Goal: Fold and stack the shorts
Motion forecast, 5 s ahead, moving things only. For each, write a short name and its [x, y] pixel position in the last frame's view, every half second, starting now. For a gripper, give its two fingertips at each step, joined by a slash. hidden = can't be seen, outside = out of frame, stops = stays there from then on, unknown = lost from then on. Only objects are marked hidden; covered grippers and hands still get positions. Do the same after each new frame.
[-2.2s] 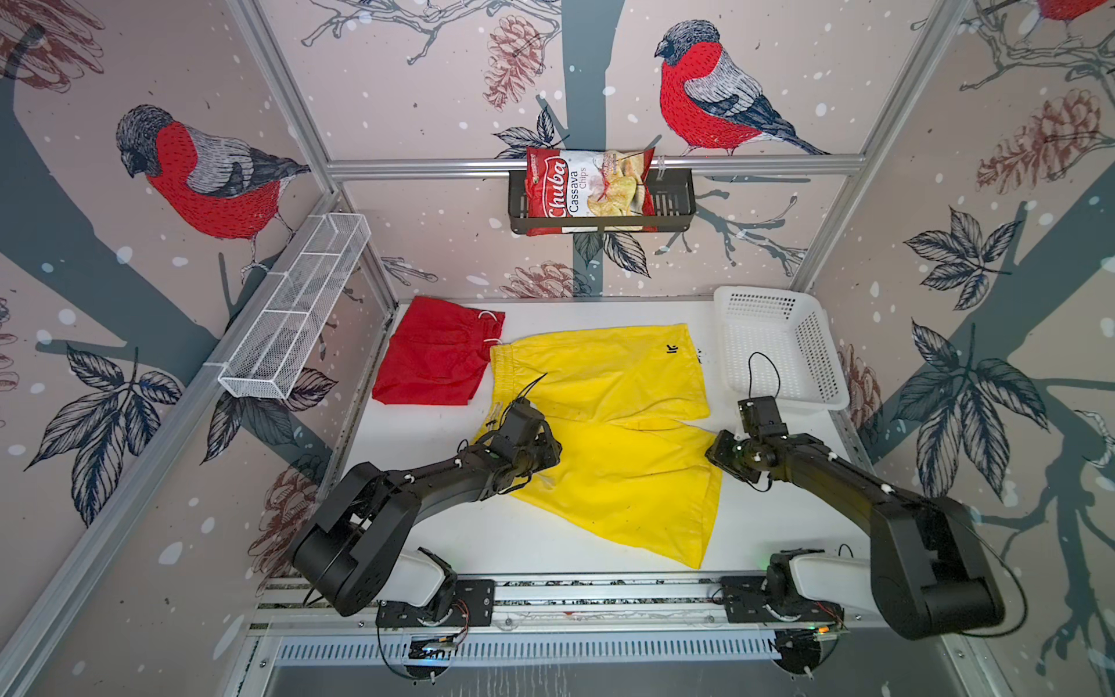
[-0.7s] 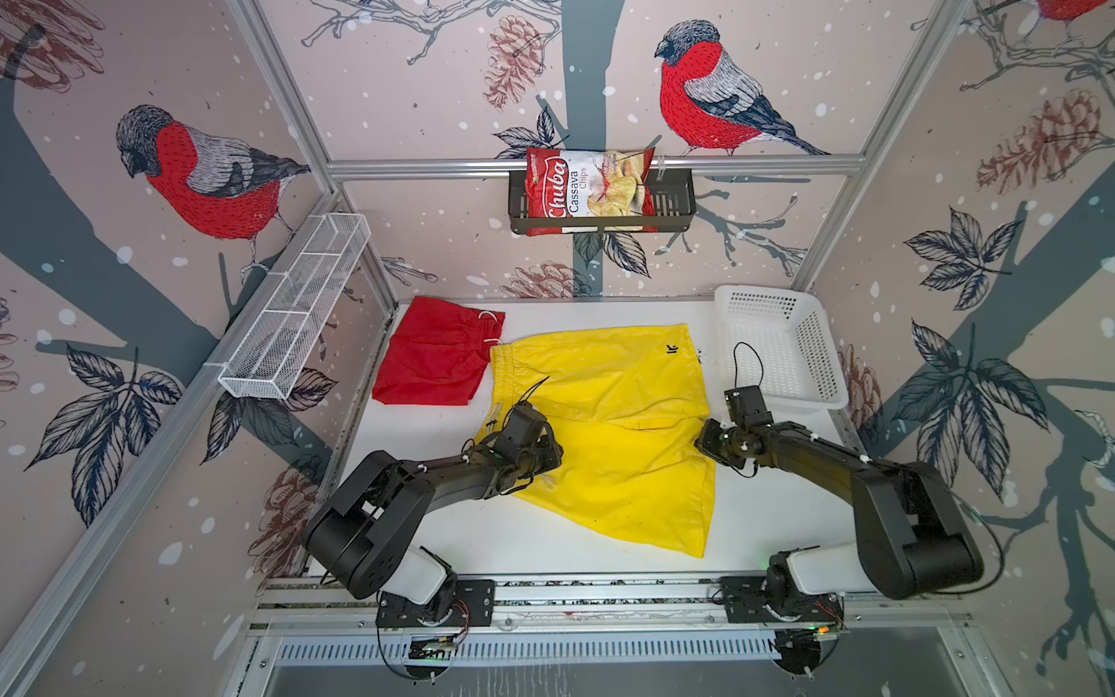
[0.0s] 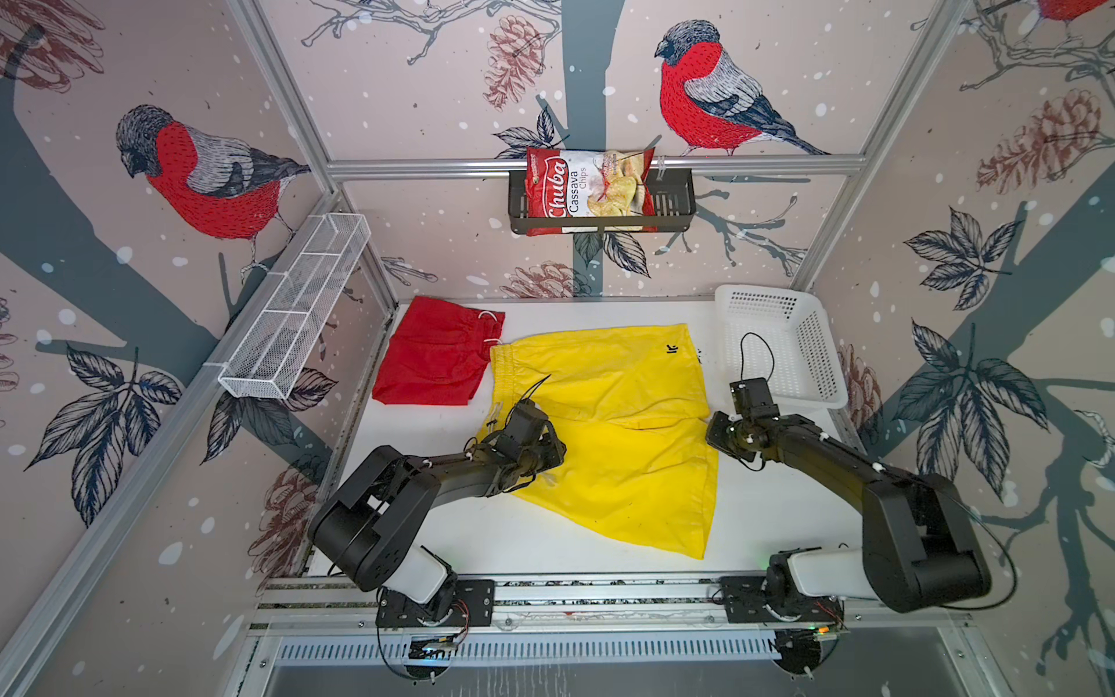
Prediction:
robot's right gripper: [707, 436]/[716, 441] [699, 428]/[710, 433] [690, 425]/[698, 431] [684, 425]/[685, 425] [715, 427]/[715, 427] [709, 417]/[722, 423] [703, 403]/[706, 405] [729, 401]/[729, 401] [740, 407]/[743, 410] [702, 420]/[719, 429] [704, 405]/[716, 412]

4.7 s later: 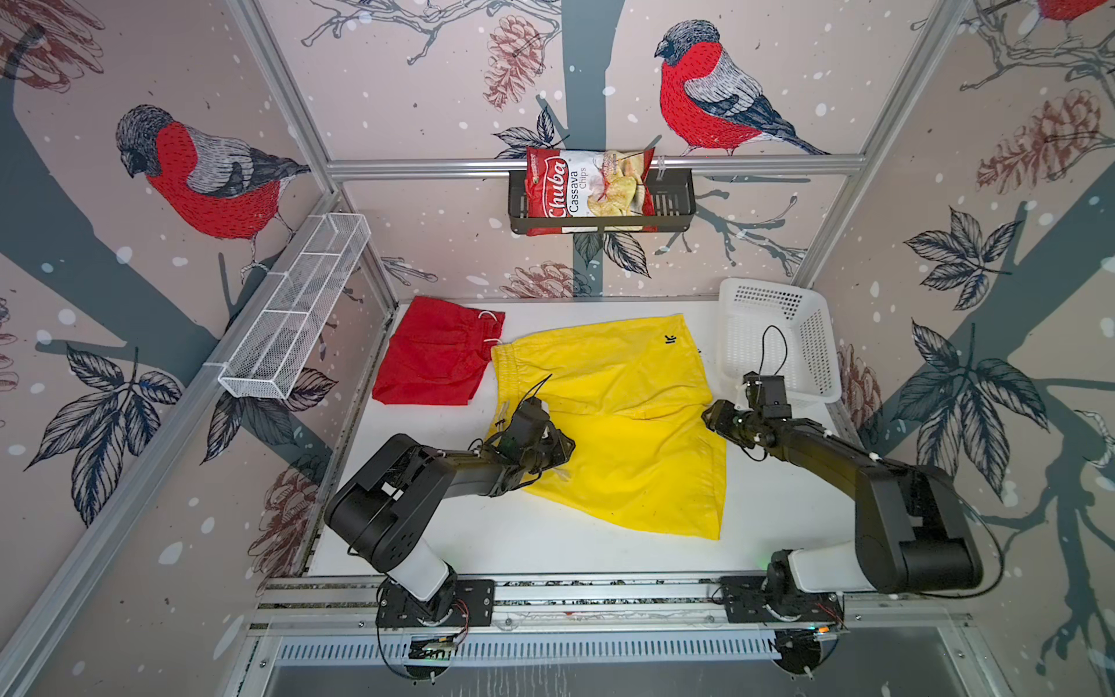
yellow shorts: [613, 425] [613, 423] [618, 424] [621, 426] [620, 427] [620, 427] [619, 425] [614, 414] [608, 403] stops
robot's left gripper: [565, 450]/[573, 447] [566, 451]/[574, 448] [567, 452]/[575, 448] [566, 450]/[581, 445] [536, 423]/[556, 416] [480, 476]/[510, 461] [480, 481]/[513, 464] [502, 464]/[506, 462] [499, 441]/[501, 440] [487, 416]/[488, 415] [488, 394]/[490, 393]
robot's right gripper: [703, 415]/[719, 425] [703, 400]/[709, 404] [720, 399]/[720, 400] [732, 418]/[738, 422] [715, 415]/[741, 427] [687, 520]/[719, 527] [687, 537]/[723, 549] [703, 529]/[704, 530] [724, 463]/[725, 464] [738, 394]/[740, 395] [719, 363]/[721, 363]

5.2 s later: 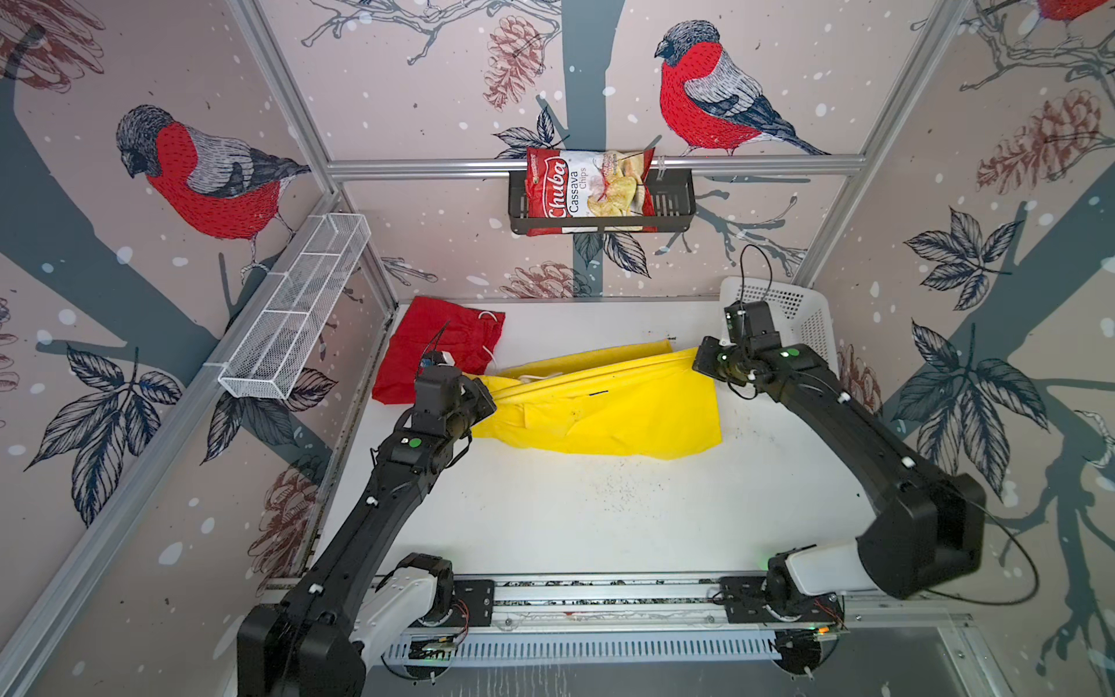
robot's left gripper: [481, 390]/[483, 389] [487, 387]/[489, 386] [489, 402]/[491, 401] [498, 418]/[500, 417] [498, 377]/[500, 375] [476, 378]/[507, 355] [511, 366]/[518, 362] [563, 370]/[566, 368] [560, 347]/[564, 345] [552, 324]/[559, 321] [544, 370]/[550, 367]
robot's right gripper: [702, 358]/[704, 359] [676, 351]/[677, 352] [661, 363]/[662, 363] [682, 396]/[684, 396] [692, 347]/[694, 347] [671, 338]/[691, 344] [675, 326]/[693, 331] [651, 364]/[654, 364] [644, 337]/[648, 338] [639, 313]/[645, 314] [647, 352]/[650, 353]

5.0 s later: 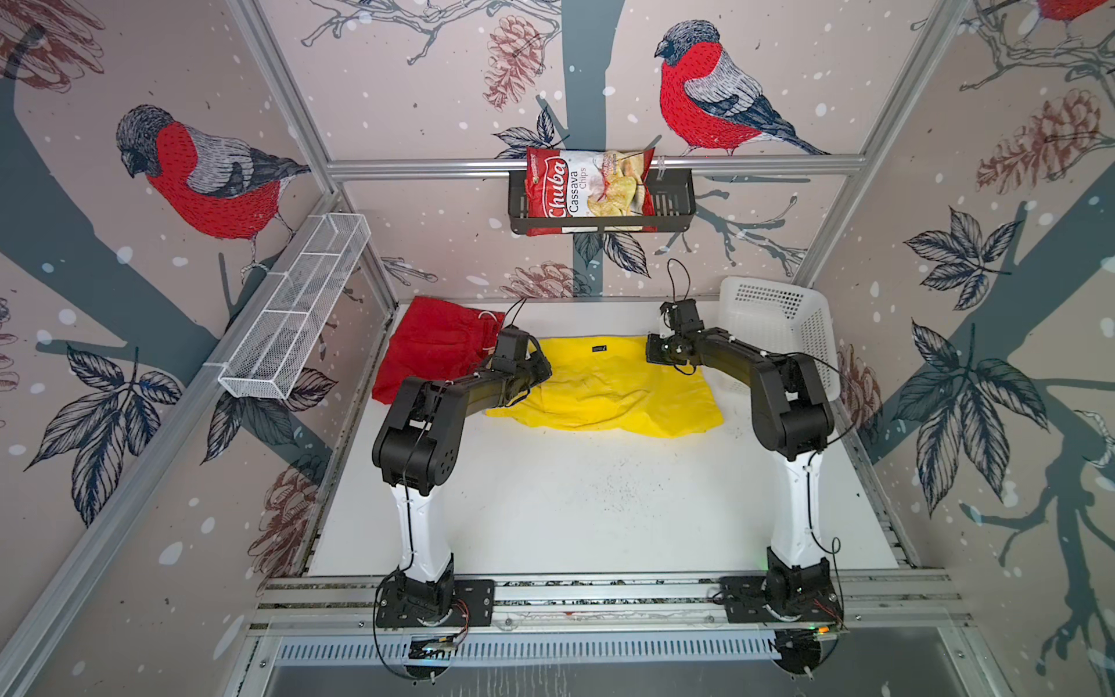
yellow shorts: [608, 385] [615, 378] [615, 394] [607, 397] [605, 398] [606, 401] stops
robot's left gripper: [544, 367]/[550, 364] [530, 392]/[535, 390] [528, 416]/[532, 414] [510, 429]/[535, 419] [504, 442]/[528, 432] [505, 442]/[527, 432] [493, 450]/[515, 440] [511, 461]/[535, 452] [462, 434]/[499, 413] [441, 451]/[468, 420] [457, 456]/[480, 425]
robot's right gripper: [645, 352]/[649, 353] [668, 327]/[674, 328] [660, 338]/[664, 339] [689, 398]/[706, 403] [697, 405]/[709, 412] [728, 422]/[729, 422] [727, 411]/[742, 422] [696, 380]/[715, 386] [564, 410]/[603, 386] [512, 482]/[531, 437] [506, 489]/[524, 451]

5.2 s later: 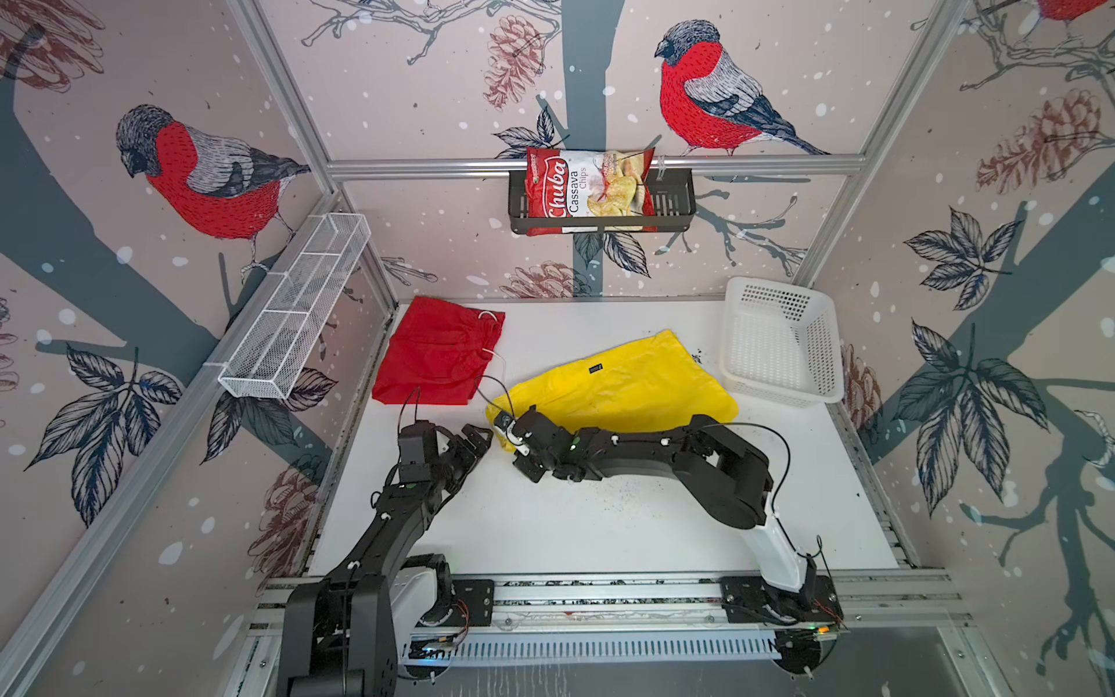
yellow shorts: [613, 406] [613, 411] [612, 411] [599, 410] [583, 420] [570, 434] [572, 434] [576, 436] [570, 439] [573, 433] [572, 429]
robot's left gripper: [468, 462]/[489, 432] [493, 458]/[510, 431] [505, 437]/[506, 434] [494, 407]/[496, 405] [491, 385]/[494, 383] [489, 378]/[492, 376] [488, 381]/[491, 379] [497, 386]/[500, 384] [505, 388]/[508, 386] [505, 373]/[508, 371] [511, 365]/[515, 362]
robot's right gripper: [517, 455]/[522, 448] [513, 461]/[518, 455] [503, 470]/[517, 455] [571, 386]/[595, 379] [538, 433]/[556, 430] [557, 403]/[570, 402] [583, 398]/[598, 402] [540, 430]/[540, 430] [529, 432]/[530, 432] [613, 428]/[613, 428] [581, 452]/[582, 453]

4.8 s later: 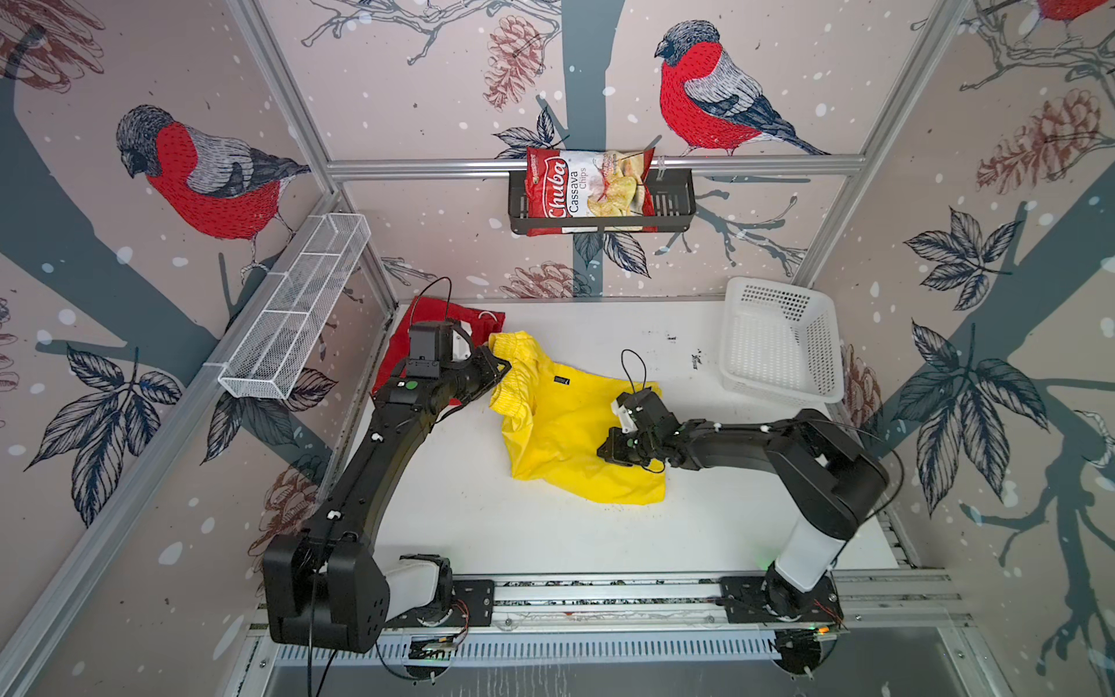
robot's left gripper: [506, 367]/[509, 364] [529, 380]/[534, 376] [538, 389]/[543, 386] [570, 395]/[580, 390] [586, 404]/[605, 397] [606, 393]/[628, 385] [591, 421]/[626, 426] [597, 421]/[624, 430] [613, 411]/[614, 412] [591, 418]/[613, 426] [596, 422]/[604, 425]
robot's right gripper: [598, 452]/[598, 453] [569, 447]/[569, 447] [609, 468]/[610, 468] [606, 489]/[607, 489] [596, 484]/[597, 484] [653, 431]/[664, 436] [654, 419]/[657, 421] [638, 419]/[639, 420] stops

